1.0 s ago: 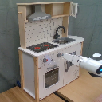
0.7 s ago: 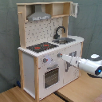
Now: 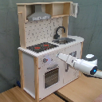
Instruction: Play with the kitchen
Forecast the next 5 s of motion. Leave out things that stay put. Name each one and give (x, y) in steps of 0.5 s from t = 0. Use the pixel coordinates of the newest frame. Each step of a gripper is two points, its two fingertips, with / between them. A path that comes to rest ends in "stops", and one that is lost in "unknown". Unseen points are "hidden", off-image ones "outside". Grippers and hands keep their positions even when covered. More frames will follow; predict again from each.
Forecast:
gripper: (57, 56)/(61, 59) (53, 55)/(58, 59) (51, 57)/(55, 62) (48, 57)/(52, 62) (45, 57)/(48, 63) (44, 60)/(46, 62) (45, 60)/(45, 60) stops

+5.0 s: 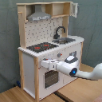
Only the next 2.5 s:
gripper: (45, 60)/(45, 60) (45, 60)/(45, 60) (44, 60)/(45, 60) (42, 62)/(49, 59) (46, 63)/(53, 60) (50, 63)/(57, 61)

